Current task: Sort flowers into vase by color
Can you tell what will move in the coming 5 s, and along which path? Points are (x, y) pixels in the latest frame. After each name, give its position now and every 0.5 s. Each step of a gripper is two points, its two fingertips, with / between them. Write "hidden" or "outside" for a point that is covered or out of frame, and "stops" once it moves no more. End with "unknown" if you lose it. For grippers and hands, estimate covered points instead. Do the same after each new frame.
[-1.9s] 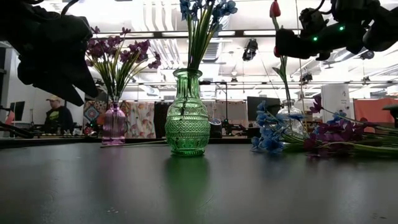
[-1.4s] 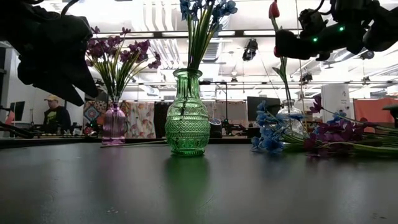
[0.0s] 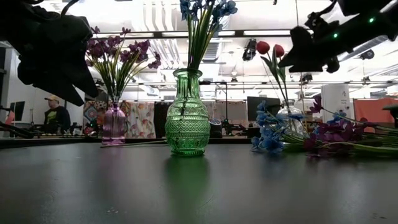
blue flower bunch: (358, 131) (358, 131) (358, 131) (356, 131) (355, 132) (352, 131) (341, 122) (335, 99) (337, 55) (339, 11) hidden
left gripper: (83, 105)/(98, 96) (83, 105)/(98, 95) (84, 105)/(99, 95) (86, 104)/(101, 94) (88, 103)/(102, 93) (90, 102)/(103, 92) (90, 102)/(104, 91) (93, 97)/(106, 86) (99, 87)/(110, 72) (105, 76)/(114, 59) (107, 73)/(115, 57)
right gripper: (278, 66)/(289, 71) (282, 78)/(290, 88) (329, 100)/(341, 99) (343, 111)/(355, 111) (356, 123)/(368, 123) (362, 131)/(374, 132) (338, 124)/(345, 125) (323, 119)/(328, 121) outside outside outside

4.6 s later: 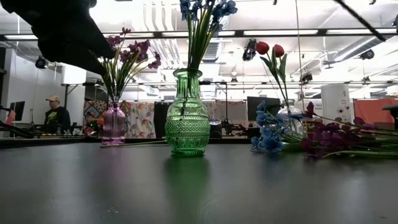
blue flower bunch: (339, 2) hidden hidden hidden (195, 6) (193, 9) (193, 14) (194, 22) (198, 26) (199, 30) (202, 32)
left gripper: (106, 74)/(114, 57) (107, 73)/(116, 57) (107, 72)/(117, 57) (107, 72)/(117, 57) (107, 72)/(117, 57) (108, 72)/(118, 57) (108, 72)/(118, 57) (108, 72)/(118, 57) (108, 72)/(118, 56) (112, 83)/(122, 70) (120, 108)/(128, 103)
right gripper: outside outside outside outside outside outside outside (194, 3)/(197, 6) (194, 5)/(199, 7) (190, 12)/(198, 16) outside

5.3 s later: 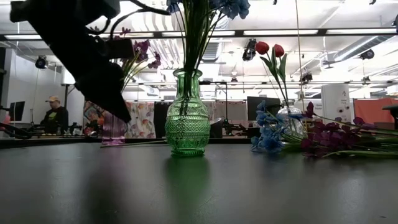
left gripper: (127, 123)/(131, 119) (130, 120)/(134, 117) (132, 119)/(136, 117) (129, 124)/(133, 121) (125, 131)/(129, 128) (111, 146)/(122, 143) (94, 144)/(124, 142) (94, 148)/(119, 145) (97, 150)/(119, 147) (100, 149)/(119, 147) (110, 149)/(118, 147)

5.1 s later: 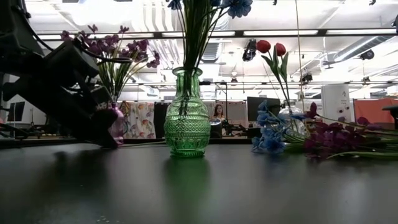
left gripper: (112, 149)/(118, 147) (110, 150)/(115, 147) (105, 151)/(110, 147) (104, 148)/(111, 146) (118, 135)/(127, 132) (136, 132)/(147, 130) (140, 143)/(155, 141) (136, 150)/(156, 148) (137, 143)/(151, 141) (140, 135)/(147, 133) (141, 131)/(151, 128)

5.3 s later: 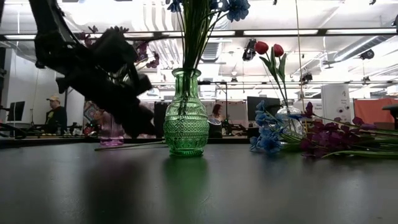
red tulip: (150, 144) (152, 144) (149, 143) (146, 142) (144, 93) (146, 42) hidden hidden hidden hidden hidden
left gripper: (134, 139)/(155, 134) (141, 150)/(160, 147) (140, 148)/(155, 146) (138, 146)/(151, 144) (149, 98)/(154, 97) (151, 49)/(155, 47) outside outside outside outside outside

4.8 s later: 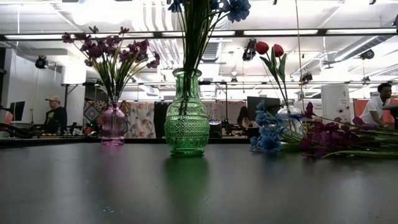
red tulip: hidden hidden hidden hidden (279, 14) (288, 34) (288, 43) (289, 53) (290, 63) (292, 68) (295, 70)
right gripper: outside outside outside outside outside (285, 26)/(289, 27) (283, 28)/(288, 29) (282, 32)/(290, 33) (281, 36)/(291, 37) (279, 25)/(293, 26) (277, 10)/(295, 11)

